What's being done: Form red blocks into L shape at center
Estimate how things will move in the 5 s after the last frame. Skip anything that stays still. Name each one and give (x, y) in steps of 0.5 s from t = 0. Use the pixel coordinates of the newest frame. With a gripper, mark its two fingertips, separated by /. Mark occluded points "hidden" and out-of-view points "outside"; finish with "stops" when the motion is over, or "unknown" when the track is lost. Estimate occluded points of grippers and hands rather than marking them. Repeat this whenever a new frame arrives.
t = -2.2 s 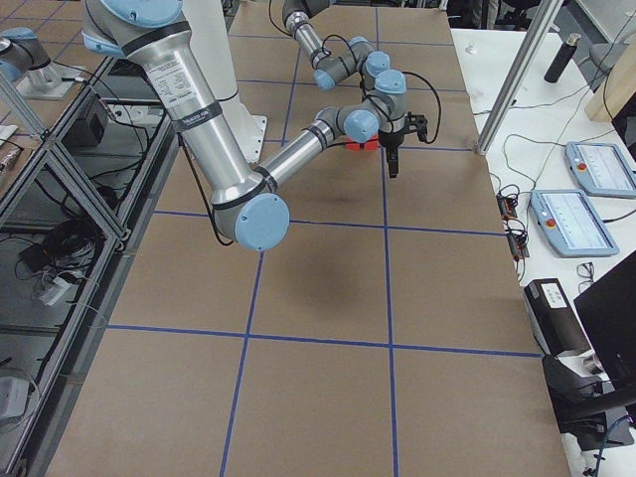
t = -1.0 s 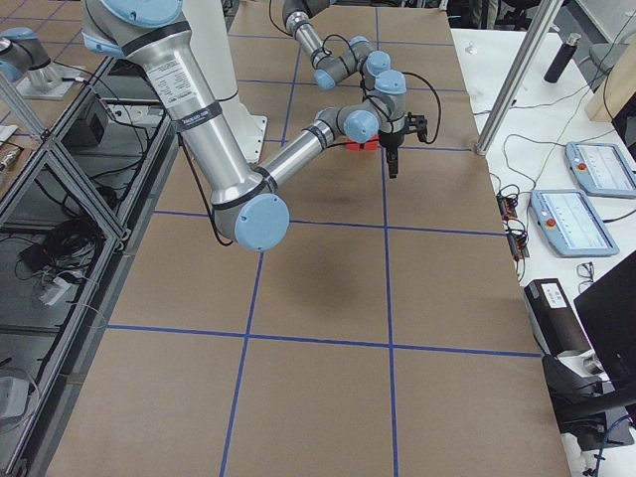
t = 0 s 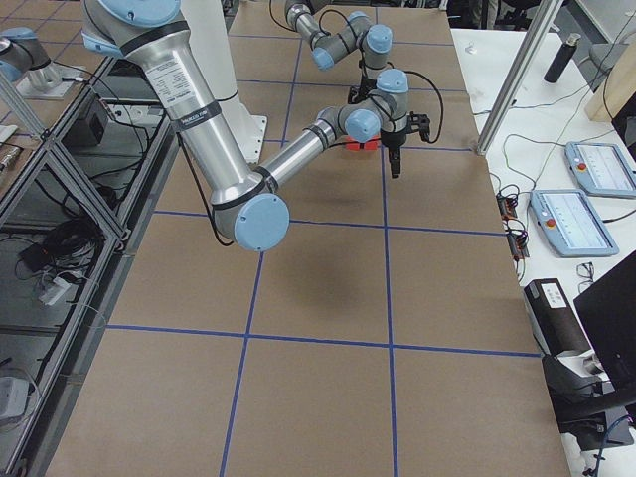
robot's left gripper: (354, 111)/(376, 112) (364, 74)/(386, 79) (372, 33)/(386, 43) outside/(380, 7) outside outside outside outside stops
robot's right gripper: (393, 157)/(395, 177) (402, 168)/(404, 187) (407, 205)/(412, 227) (394, 256)/(399, 285) (369, 292)/(372, 325) (368, 301)/(368, 336) (359, 308)/(355, 345) (346, 317)/(339, 354) (342, 319)/(335, 356) (340, 320)/(332, 357) (342, 312)/(333, 348)

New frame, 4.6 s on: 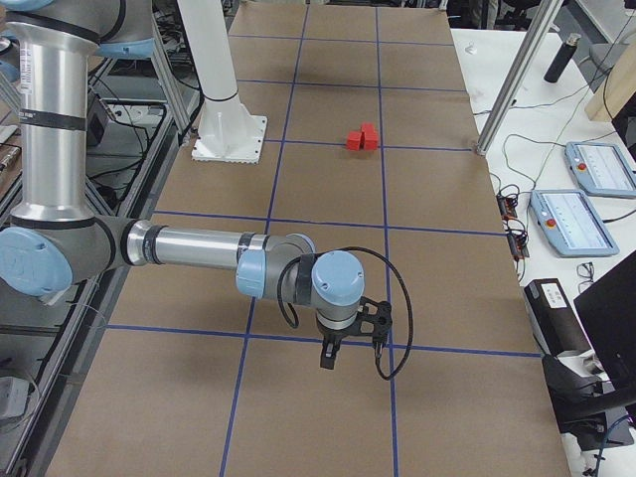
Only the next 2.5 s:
robot's right gripper: (339, 320)/(331, 358) (345, 307)/(336, 343) (349, 288)/(341, 322) stops

